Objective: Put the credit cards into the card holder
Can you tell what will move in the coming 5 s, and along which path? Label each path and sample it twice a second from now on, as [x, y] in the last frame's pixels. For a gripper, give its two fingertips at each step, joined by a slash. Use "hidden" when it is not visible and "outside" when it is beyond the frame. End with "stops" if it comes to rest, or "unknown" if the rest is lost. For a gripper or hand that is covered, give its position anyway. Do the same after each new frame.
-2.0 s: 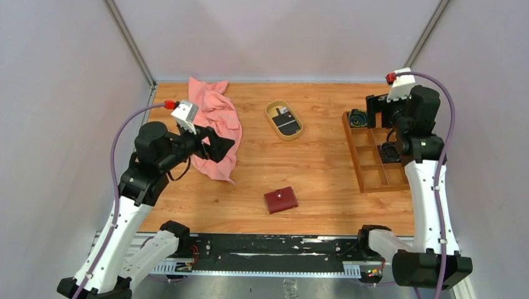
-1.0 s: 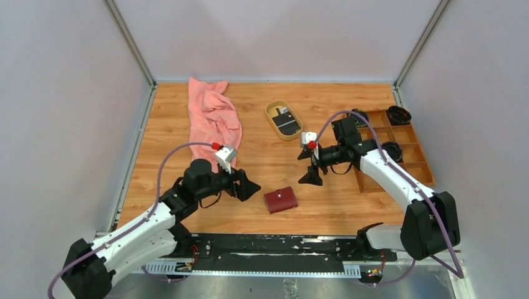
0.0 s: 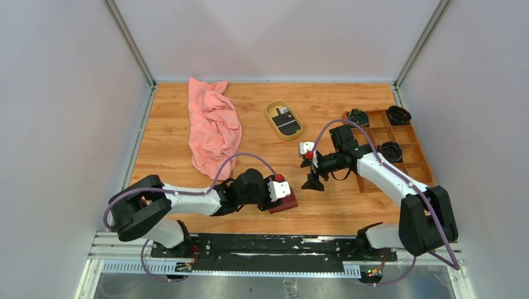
dark red card holder: [281, 200] [280, 196] [278, 192] [279, 189] [279, 189] [279, 189] [279, 188] [279, 187] [277, 187] [279, 189] [285, 188]
robot's left gripper: [278, 189]/[281, 202] [283, 191]/[283, 195] [281, 189]/[281, 189] [280, 186]/[280, 186] [271, 178]/[278, 188] [275, 178]/[280, 190] [279, 177]/[282, 185] [280, 179]/[280, 179] [268, 170]/[268, 170] [264, 175]/[264, 175] [257, 171]/[257, 171]
robot's right gripper: [301, 187]/[300, 168] [302, 189]/[300, 169] [301, 189]/[299, 170] [289, 182]/[294, 172] [286, 184]/[291, 178] [285, 182]/[290, 178] [286, 180]/[289, 178] [286, 180]/[288, 178] [285, 180]/[286, 179] [292, 177]/[292, 177] [302, 183]/[302, 183]

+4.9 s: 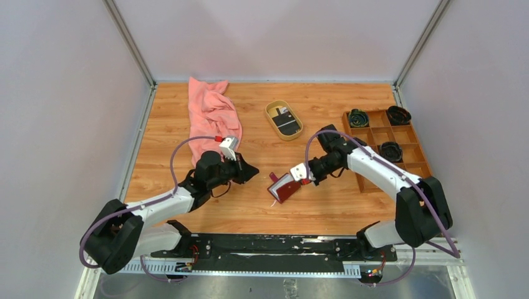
dark red card holder: [284, 188] [288, 192] [285, 188] [284, 188] [284, 188] [287, 193] [289, 194] [289, 194] [289, 194] [288, 186] [284, 164]
robot's left gripper: [258, 170]/[258, 170] [256, 175]/[261, 177] [262, 181]/[268, 185] [254, 179]/[261, 182] [249, 182]/[257, 186] [249, 180]/[262, 187] [258, 179]/[268, 183] [252, 184]/[261, 187] [247, 182]/[255, 185] stops
robot's right gripper: [300, 180]/[300, 180] [316, 211]/[312, 208] [312, 205]/[305, 196] [289, 181]/[288, 173] [275, 193]/[270, 183] [295, 203]/[294, 202] [301, 215]/[299, 212] [282, 177]/[277, 164] [274, 175]/[271, 167] [271, 174]/[271, 174] [284, 157]/[284, 157]

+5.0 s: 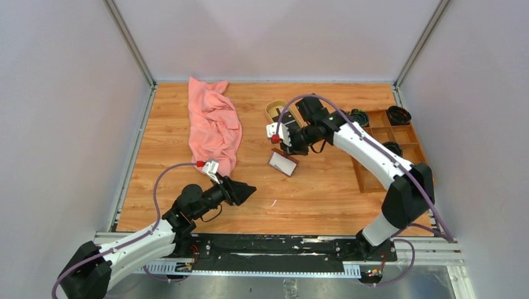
dark red card holder: [283, 163] [296, 175] [300, 172] [301, 174] [301, 175] [301, 175] [302, 175] [300, 176] [295, 183] [292, 187] [291, 188]
robot's left gripper: [248, 184]/[255, 187] [250, 184]/[258, 187] [256, 181]/[265, 184] [263, 180]/[272, 183] [257, 178]/[267, 181] [247, 179]/[260, 182] [247, 180]/[259, 183] [248, 183]/[261, 186] [264, 180]/[271, 181] [282, 178]/[284, 178] [288, 179]/[290, 179]
robot's right gripper: [284, 155]/[284, 155] [292, 168]/[292, 168] [318, 161]/[321, 159] [321, 144]/[329, 137] [294, 174]/[297, 160] [293, 185]/[300, 170] [294, 184]/[300, 171] [296, 180]/[300, 172] [296, 179]/[297, 178] [291, 186]/[292, 184] [292, 185]/[295, 180]

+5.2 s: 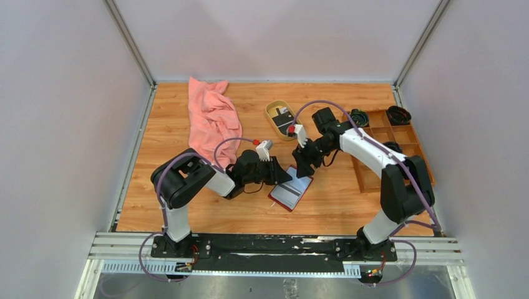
dark red card holder: [291, 188] [291, 188] [290, 190] [285, 196] stops
tan oval tray with cards: [283, 120] [283, 120] [283, 120] [283, 120] [283, 120] [283, 120] [283, 120] [284, 120] [284, 120] [284, 123] [283, 138]
robot's left gripper: [290, 178]/[292, 178] [286, 177]/[290, 178] [266, 197]/[272, 197] [262, 203]/[270, 203] [240, 173]/[259, 181] [235, 140]/[256, 150] [232, 143]/[252, 151] [238, 150]/[257, 155] [237, 151]/[256, 155] [236, 151]/[255, 156] [234, 154]/[252, 158]
robot's right gripper: [297, 176]/[302, 167] [296, 183]/[297, 183] [295, 191]/[295, 191] [283, 203]/[283, 202] [295, 171]/[296, 167] [296, 133]/[302, 119] [280, 127]/[287, 119] [282, 135]/[288, 125] [283, 142]/[288, 133] [280, 143]/[284, 136] [281, 164]/[282, 161]

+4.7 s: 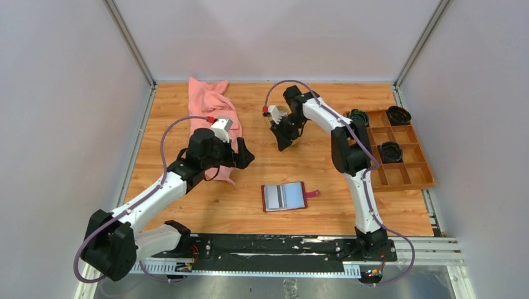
tan oval tray with cards: [283, 125] [283, 148] stops
robot's left gripper: [235, 152]/[254, 156] [233, 154]/[251, 159] [238, 153]/[254, 160] [257, 133]/[273, 141] [281, 136]/[289, 152] [283, 139]/[287, 152] [282, 139]/[286, 152] [282, 139]/[286, 152] stops
robot's right gripper: [280, 150]/[282, 146] [282, 171]/[282, 168] [285, 167]/[285, 156] [306, 156]/[307, 146] [314, 152]/[316, 143] stops

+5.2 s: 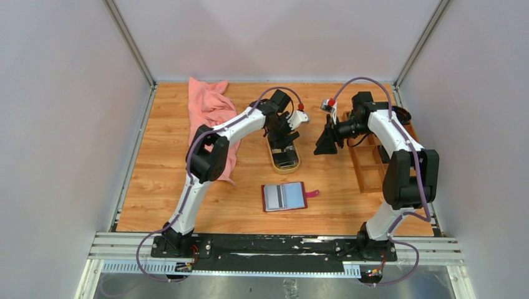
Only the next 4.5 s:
robot's left gripper: [278, 136]/[284, 148] [278, 139]/[281, 146] [272, 139]/[277, 147] [270, 135]/[276, 146] [266, 132]/[272, 142] [265, 123]/[274, 136] [273, 123]/[283, 139] [278, 128]/[286, 145] [278, 128]/[283, 139] [277, 126]/[282, 136]

